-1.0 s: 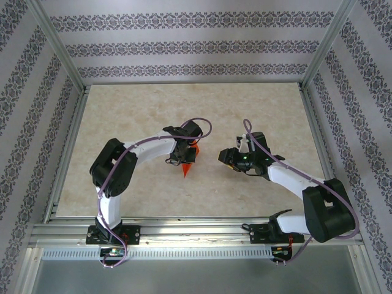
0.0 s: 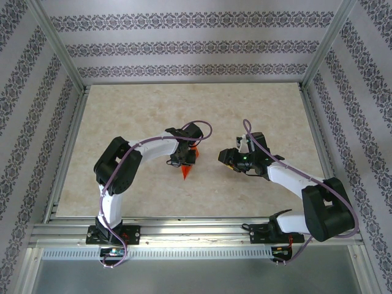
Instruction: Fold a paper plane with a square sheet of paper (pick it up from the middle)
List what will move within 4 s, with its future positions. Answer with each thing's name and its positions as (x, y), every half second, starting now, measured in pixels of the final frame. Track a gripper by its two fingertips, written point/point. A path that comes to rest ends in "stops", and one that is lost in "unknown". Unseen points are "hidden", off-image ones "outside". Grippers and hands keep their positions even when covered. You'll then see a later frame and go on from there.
robot's left gripper: (185, 164)/(186, 164) (184, 163)/(188, 163) (185, 161)/(192, 161) (186, 159)/(194, 158) (185, 153)/(194, 152) (163, 144)/(174, 142) (118, 144)/(140, 140) (112, 146)/(133, 146) (120, 135)/(140, 137)
robot's right gripper: (218, 158)/(223, 162) (217, 159)/(223, 163) (218, 158)/(225, 162) (222, 155)/(228, 160) (231, 151)/(239, 156) (247, 138)/(261, 142) (258, 142)/(280, 145) (250, 140)/(270, 139) (253, 133)/(274, 134)

